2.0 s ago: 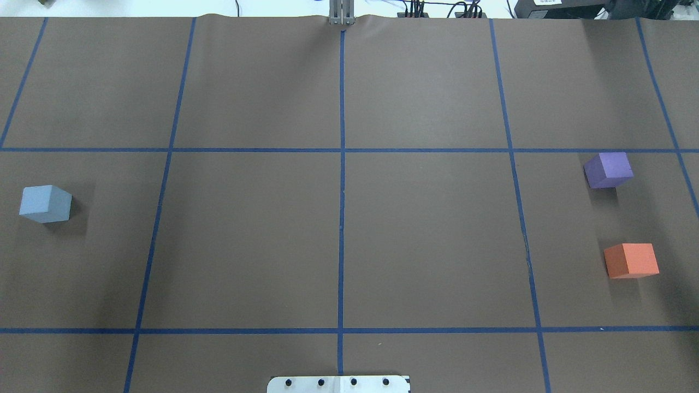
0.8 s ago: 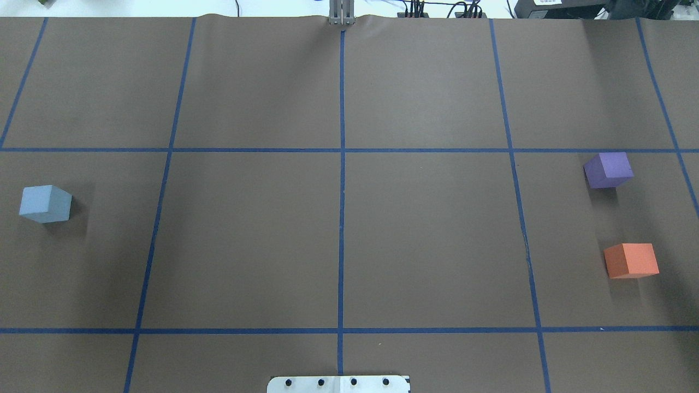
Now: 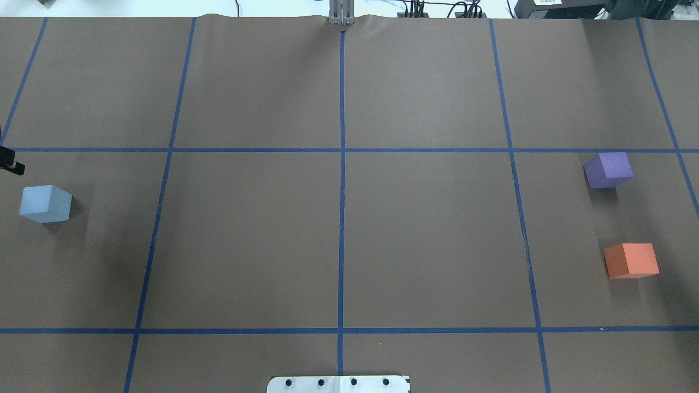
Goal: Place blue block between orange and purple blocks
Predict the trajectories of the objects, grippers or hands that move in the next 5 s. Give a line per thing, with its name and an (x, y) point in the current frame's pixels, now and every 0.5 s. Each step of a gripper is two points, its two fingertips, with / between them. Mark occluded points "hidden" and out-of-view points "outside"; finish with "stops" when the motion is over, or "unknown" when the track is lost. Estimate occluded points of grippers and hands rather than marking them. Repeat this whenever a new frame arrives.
light blue block: (46, 204) (46, 204) (46, 204) (60, 195) (125, 190) (234, 196) (318, 203) (345, 211) (354, 214) stops
robot's left gripper: outside/(24, 172) (16, 197)/(56, 196) (23, 209)/(62, 210) (45, 209)/(68, 210) (90, 178)/(113, 179) (211, 191)/(235, 193) (318, 215)/(341, 217) (338, 219)/(371, 221) (314, 189)/(358, 190) (197, 149)/(244, 158) (15, 110)/(59, 130)
robot's right gripper: outside outside outside outside outside outside outside outside outside (680, 148)/outside (548, 144)/(592, 146)

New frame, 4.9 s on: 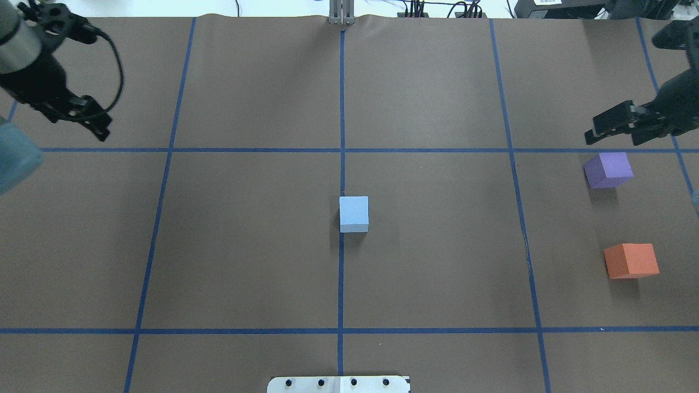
light blue block: (354, 214) (354, 214) (354, 214) (354, 214) (355, 214) (357, 209) (402, 177) (556, 155) (644, 174) (638, 196) (626, 207)
robot's left gripper: (60, 120)/(105, 137) outside outside outside outside outside outside outside outside stops
robot's right gripper: (586, 141)/(629, 141) (438, 175)/(483, 178) (360, 189)/(403, 191) (333, 203)/(375, 203) (338, 216)/(376, 214) (345, 204)/(370, 203) (419, 157)/(445, 155) (569, 146)/(594, 144) (639, 178)/(664, 179) (618, 199)/(642, 201) (605, 212)/(628, 212)

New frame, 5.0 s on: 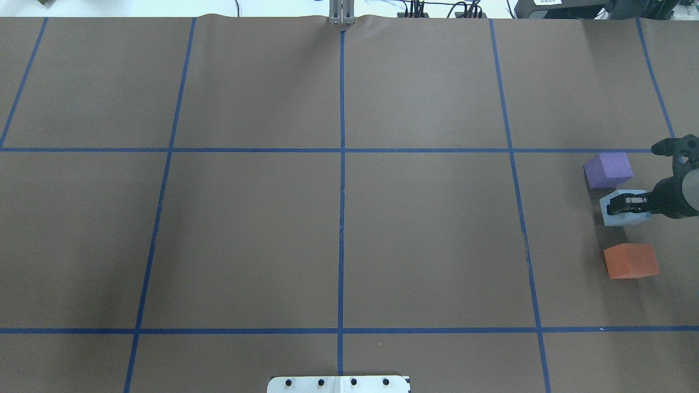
robot's right gripper: (605, 213)/(628, 213) (598, 217)/(622, 216) (607, 211)/(643, 208) (666, 189)/outside outside outside stops

